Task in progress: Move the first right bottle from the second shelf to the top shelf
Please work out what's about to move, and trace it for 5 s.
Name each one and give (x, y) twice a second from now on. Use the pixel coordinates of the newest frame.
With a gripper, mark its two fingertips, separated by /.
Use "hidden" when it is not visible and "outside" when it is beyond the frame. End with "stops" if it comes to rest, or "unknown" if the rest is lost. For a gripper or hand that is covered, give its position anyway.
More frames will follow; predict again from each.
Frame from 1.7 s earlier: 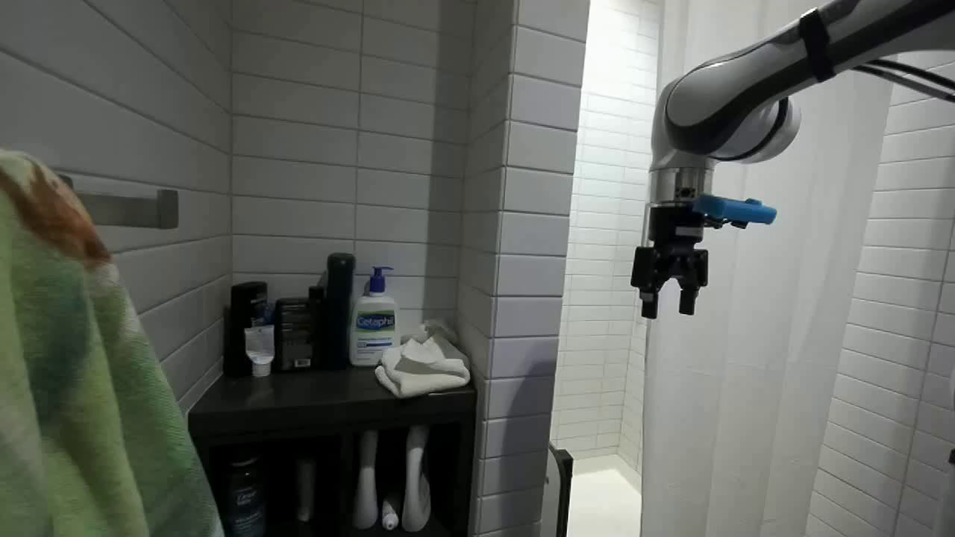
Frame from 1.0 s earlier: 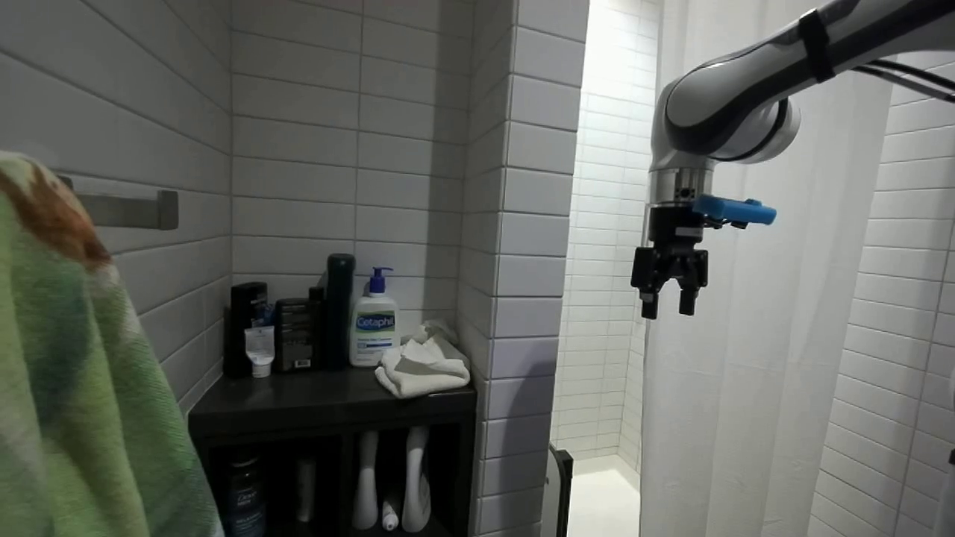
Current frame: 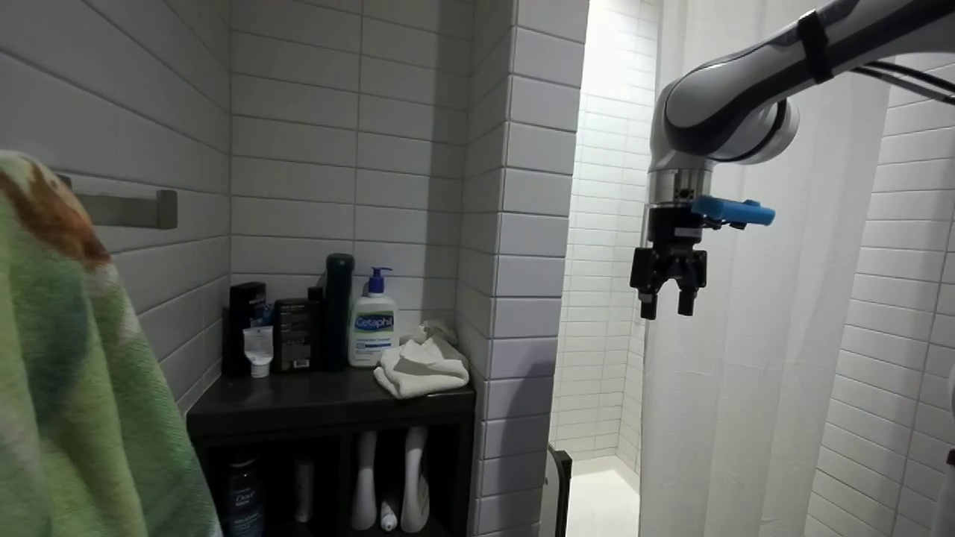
gripper: (684, 315)/(650, 319) (684, 315)/(650, 319) (684, 315)/(650, 319) (684, 315)/(650, 319) (699, 350)/(669, 359) (671, 388)/(651, 397) (637, 408)/(623, 415) (628, 414)/(616, 420) (620, 416)/(613, 424) (593, 404)/(594, 423) (564, 378)/(562, 415)

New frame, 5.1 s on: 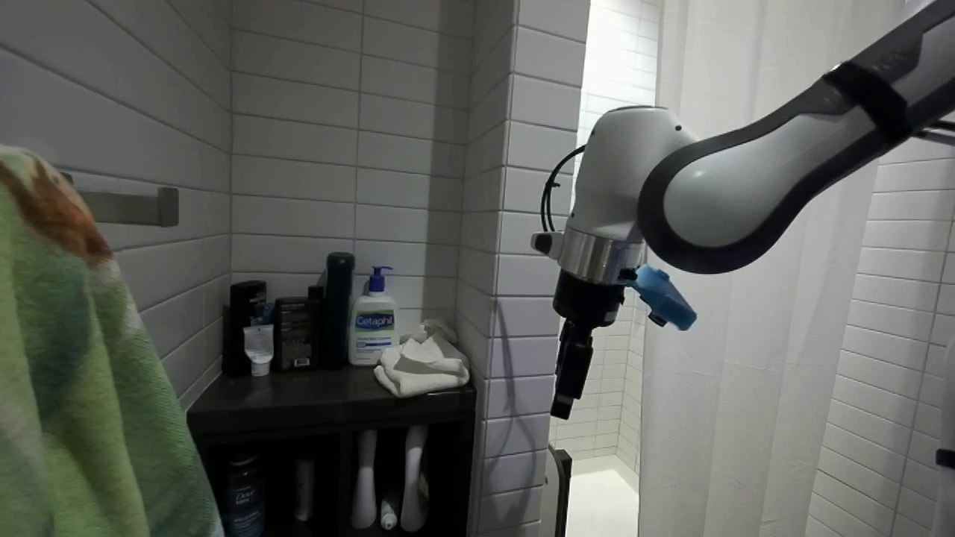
gripper: (561, 377)/(558, 414) (556, 375)/(549, 418) (555, 374)/(548, 417) (494, 373)/(496, 427) (445, 361)/(459, 420) (417, 341)/(435, 400) (407, 376)/(439, 429) (409, 414)/(451, 459) (409, 418)/(451, 463) (410, 416)/(455, 459) (410, 408)/(465, 437)

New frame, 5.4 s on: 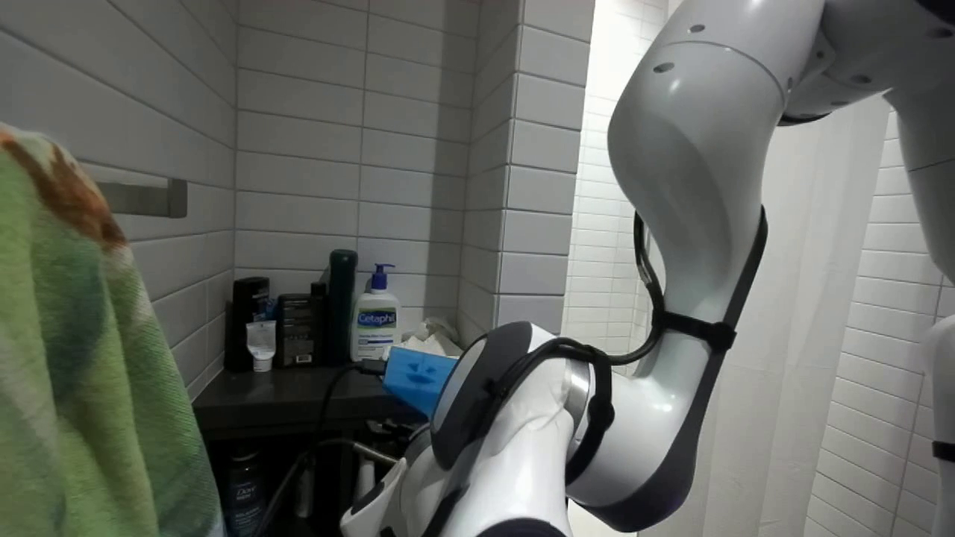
gripper: (386, 429)/(450, 439) (373, 425)/(436, 418) (365, 436)/(426, 424) (363, 438)/(424, 426) (350, 451)/(409, 440) (361, 450)/(414, 436) (385, 452)/(433, 436) (384, 454)/(432, 437) (389, 469)/(438, 455) (386, 478)/(434, 469) (393, 481)/(441, 474)

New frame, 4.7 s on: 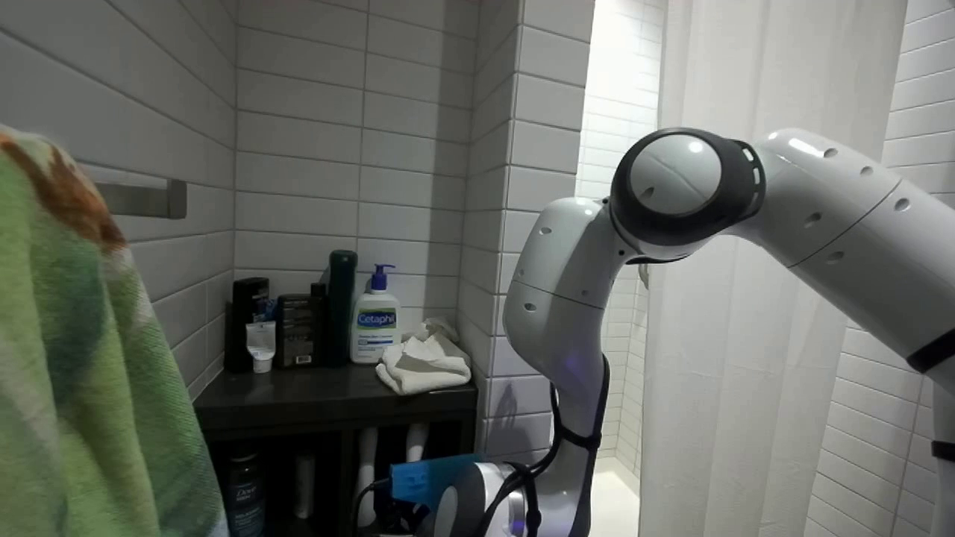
gripper: (388, 481)/(436, 473) (391, 482)/(439, 474) (382, 485)/(432, 476) (381, 486)/(432, 476) (382, 472)/(432, 467) (380, 462)/(430, 463) (403, 457)/(450, 462) (408, 457)/(454, 461) (390, 465)/(438, 468) (382, 462)/(431, 464) (382, 455)/(429, 458)

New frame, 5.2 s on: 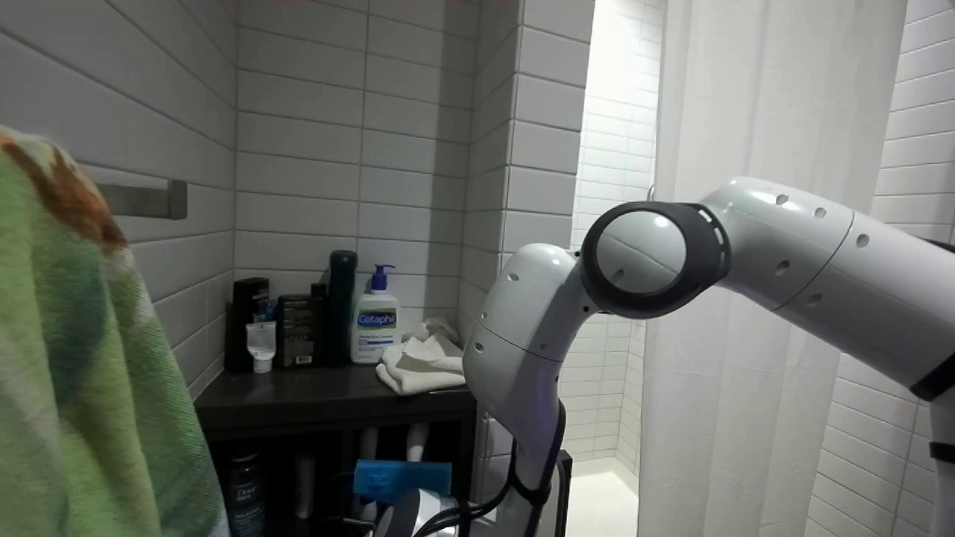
white bottle with purple cap: (416, 482) (416, 482) (416, 482) (416, 482) (411, 480) (407, 480) (407, 480) (404, 482) (406, 485) (419, 491) (434, 497)
gripper: (385, 455)/(431, 458) (388, 454)/(434, 455) (384, 452)/(430, 452) (384, 453)/(429, 452) (395, 452)/(422, 450) (402, 448)/(414, 448) (405, 448)/(416, 448) (400, 453)/(411, 452) (400, 460)/(412, 459) (415, 470)/(427, 469) (427, 483)/(439, 482)

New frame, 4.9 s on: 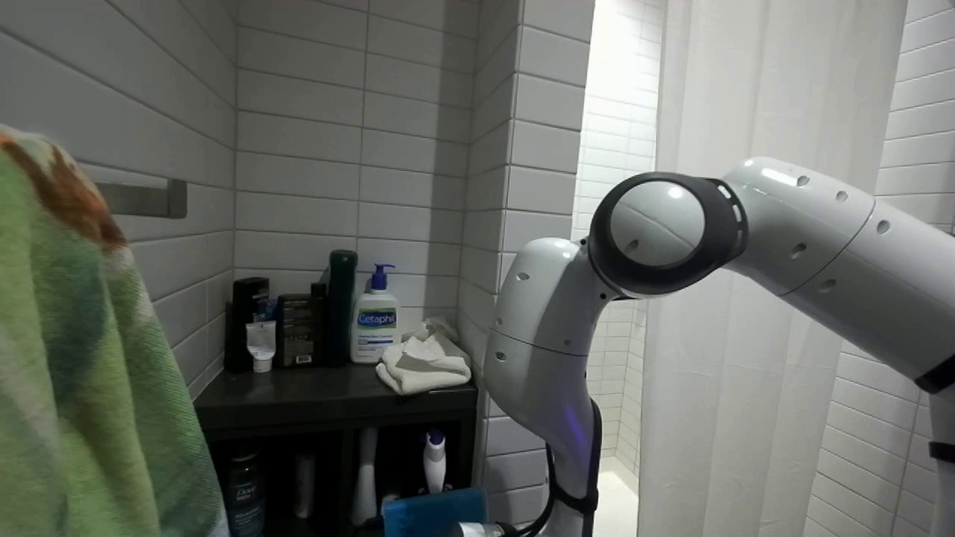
white bottle with purple cap: (433, 497) (443, 498) (454, 479) (454, 456) (440, 420) (421, 383) (383, 343) (373, 307) (362, 305) (353, 305) (351, 303)
gripper: (426, 481)/(438, 479) (436, 489)/(449, 487) (453, 467)/(465, 465) (454, 440)/(466, 439) (452, 393)/(464, 393) (421, 368)/(432, 369) (383, 324)/(395, 326) (376, 282)/(388, 285) (363, 276)/(375, 278) (349, 281)/(360, 283) (339, 286)/(361, 288)

